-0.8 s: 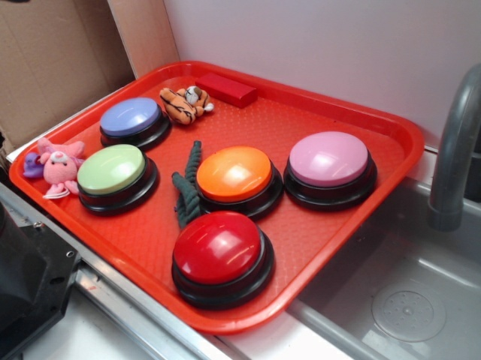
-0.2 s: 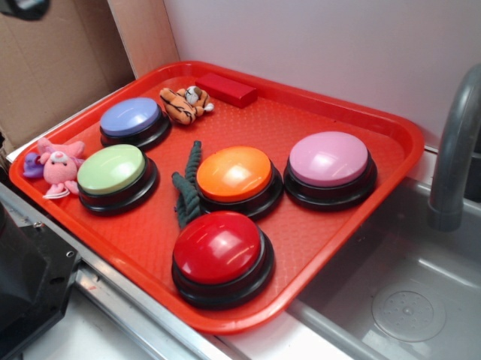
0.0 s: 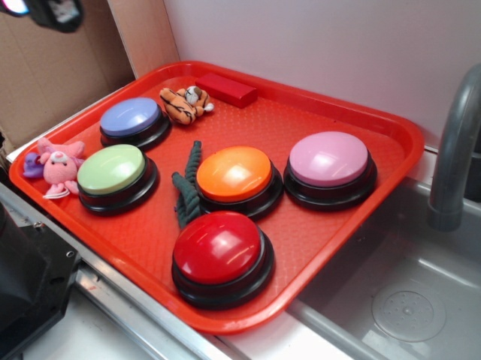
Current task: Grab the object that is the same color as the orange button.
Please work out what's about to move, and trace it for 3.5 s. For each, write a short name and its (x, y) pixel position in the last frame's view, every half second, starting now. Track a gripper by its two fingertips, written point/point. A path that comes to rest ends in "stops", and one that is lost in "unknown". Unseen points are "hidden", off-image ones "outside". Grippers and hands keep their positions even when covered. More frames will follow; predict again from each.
orange striped plush tiger: (185, 105) (185, 105) (185, 105) (186, 106) (187, 106) (184, 101) (158, 78) (142, 40)
robot's right gripper: (32, 19)/(72, 30) (95, 38)/(138, 48) (136, 69)/(174, 78) (159, 92)/(194, 104) (176, 105)/(207, 119) (186, 110)/(207, 119) (162, 91)/(185, 98) (140, 53)/(169, 60)

